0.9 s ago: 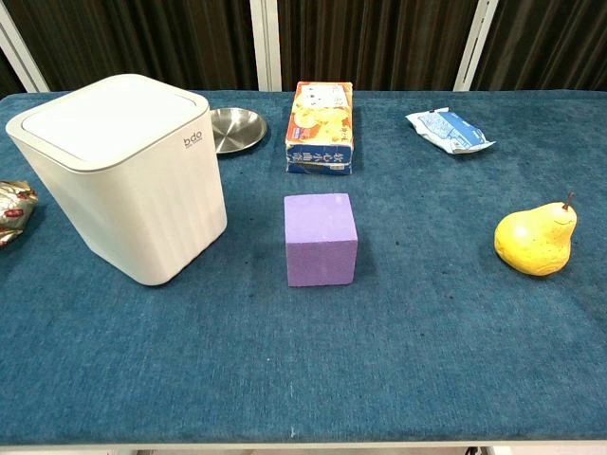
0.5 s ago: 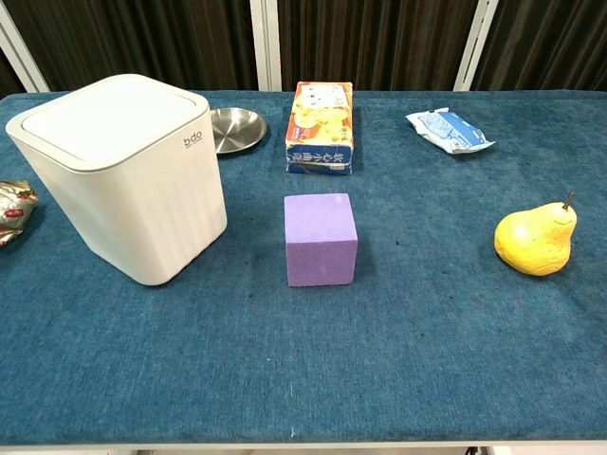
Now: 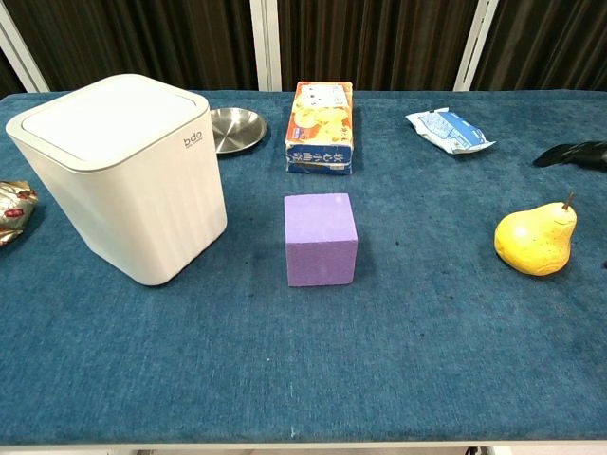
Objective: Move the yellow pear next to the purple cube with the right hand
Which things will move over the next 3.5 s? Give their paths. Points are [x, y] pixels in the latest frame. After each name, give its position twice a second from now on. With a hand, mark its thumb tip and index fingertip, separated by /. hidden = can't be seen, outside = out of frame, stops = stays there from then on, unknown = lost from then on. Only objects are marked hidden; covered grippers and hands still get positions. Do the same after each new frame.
yellow pear: [535, 239] [524, 239] [511, 195] [457, 220] [396, 299] [357, 335] [345, 335] [345, 335]
silver and black robot hand: [604, 265]/[535, 163] [549, 266]/[512, 213] [533, 225]/[498, 169] [490, 246]/[436, 188] [439, 311]/[371, 260] [400, 340]/[325, 290] [406, 327]/[296, 243] [466, 290]/[358, 175]

